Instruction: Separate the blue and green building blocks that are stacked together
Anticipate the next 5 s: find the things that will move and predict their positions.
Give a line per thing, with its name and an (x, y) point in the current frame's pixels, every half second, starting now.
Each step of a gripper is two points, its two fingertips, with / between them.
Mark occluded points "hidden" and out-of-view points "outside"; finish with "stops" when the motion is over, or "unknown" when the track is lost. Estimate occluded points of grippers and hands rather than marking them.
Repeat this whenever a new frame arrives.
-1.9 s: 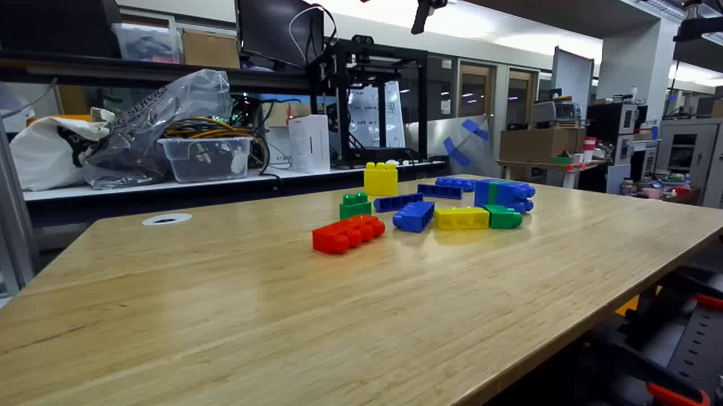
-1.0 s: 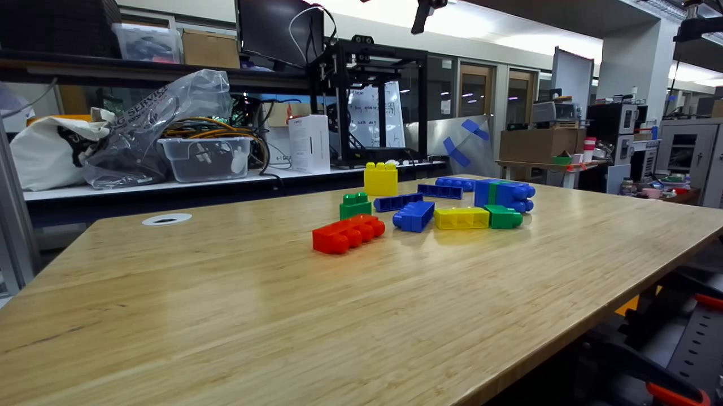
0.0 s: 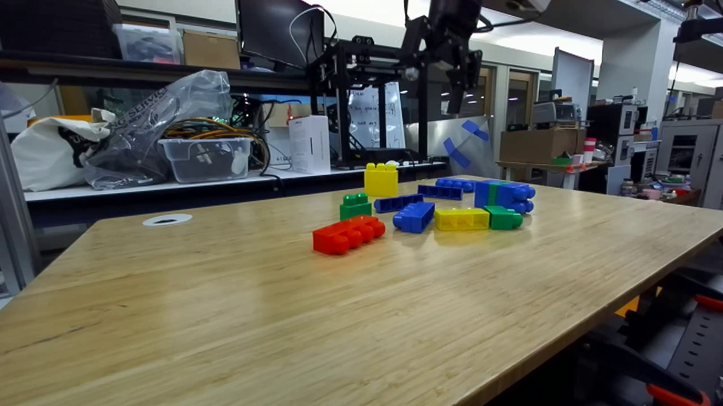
gripper: (450, 112)/(414, 99) (486, 134)/(456, 126) (531, 145)/(504, 143) (549, 146)/(522, 145) (550, 147)/(523, 146) (554, 155)/(527, 155) (549, 160)/(526, 161) (548, 173)/(527, 177) (547, 180)/(527, 185) (543, 178)/(522, 183) (530, 172)/(510, 177)

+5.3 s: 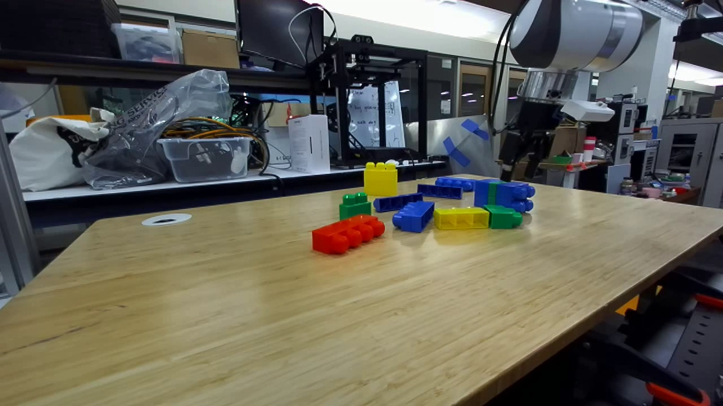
blue square block: (515, 197) (515, 197) (515, 197) (515, 197) (509, 190) (500, 168) (505, 154) (514, 182) (516, 192) (525, 191) (517, 177)
joined blue and green blocks: (490, 195) (490, 195) (490, 195) (490, 195) (483, 189) (470, 168) (473, 157) (482, 187) (477, 195) stops
gripper: (527, 176)/(507, 181) (527, 183)/(507, 187) (526, 187)/(508, 191) (524, 193)/(508, 198) (519, 191)/(507, 196) (505, 169)/(497, 164) (512, 159)/(508, 143) (519, 191)/(514, 173) (517, 201)/(512, 182) (538, 200)/(532, 188) (523, 177)/(515, 176)

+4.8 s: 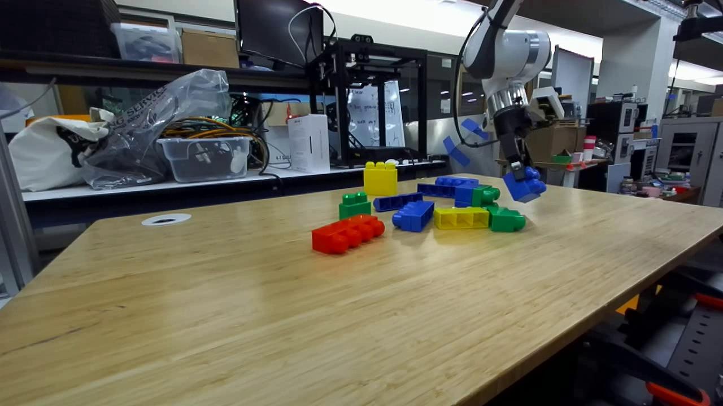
blue square block: (524, 185) (514, 169) (515, 158) (523, 155) (521, 160) (512, 179) (506, 193) (509, 194) (516, 194) stops
gripper: (530, 187)/(523, 182) (519, 165)/(508, 167) (522, 152)/(505, 157) (536, 150)/(515, 155) (532, 154)/(511, 157) (527, 191)/(503, 191) (512, 194)/(489, 194) (519, 193)/(497, 194) (533, 195)/(510, 197) (544, 191)/(515, 195) (535, 133)/(505, 135)

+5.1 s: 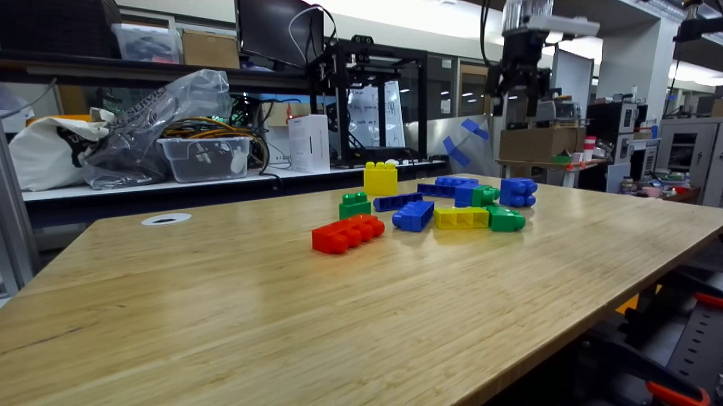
gripper: (529, 117)/(499, 116) (511, 103)/(482, 98) (512, 103)/(482, 98) (512, 103)/(482, 98) (512, 103)/(482, 98) (512, 103)/(482, 98) (507, 97)/(478, 93) (498, 98)/(470, 92) (495, 113)/(468, 108) (498, 114)/(470, 109) (491, 136)/(468, 130)

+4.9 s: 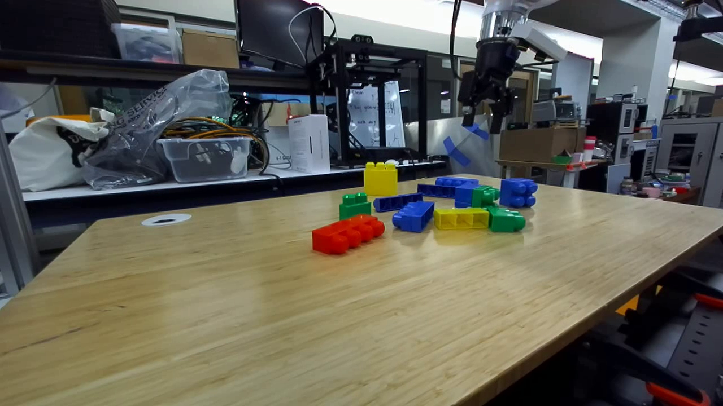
joined blue and green blocks: (477, 198) (477, 198) (477, 198) (477, 198) (477, 198) (477, 198) (477, 198) (477, 198) (464, 195) (451, 190) (442, 187)
gripper: (493, 134)/(469, 128) (476, 151)/(460, 146) (475, 162)/(466, 164) (476, 168)/(465, 175) (477, 171)/(459, 179) (473, 170)/(453, 178) (475, 174)/(455, 182) (477, 184)/(456, 192) (473, 188)/(458, 194) (465, 187)/(449, 190) (439, 178)/(424, 171)

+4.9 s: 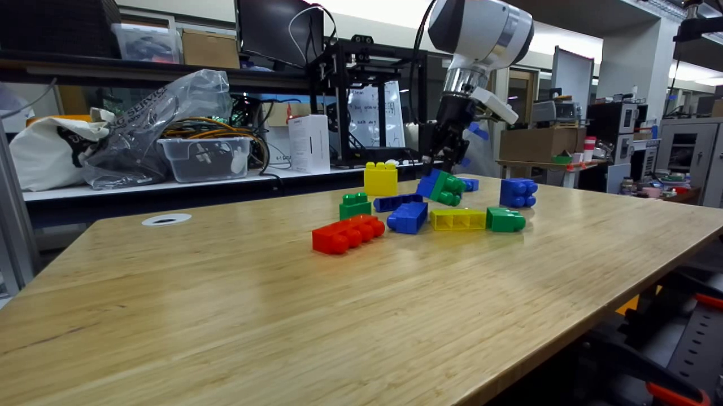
joined blue and green blocks: (441, 187) (445, 185) (449, 182) (448, 186) (446, 192) (428, 192) (419, 193) (420, 192) (426, 190) (434, 190) (442, 191)
gripper: (443, 180)/(428, 176) (441, 179)/(429, 165) (451, 180)/(440, 165) (448, 182)/(437, 171) (450, 191)/(438, 181) (435, 189)/(422, 179) (422, 194)/(409, 180) (425, 195)/(412, 183) (427, 186)/(413, 182) (437, 179)/(420, 182) (451, 176)/(431, 179)

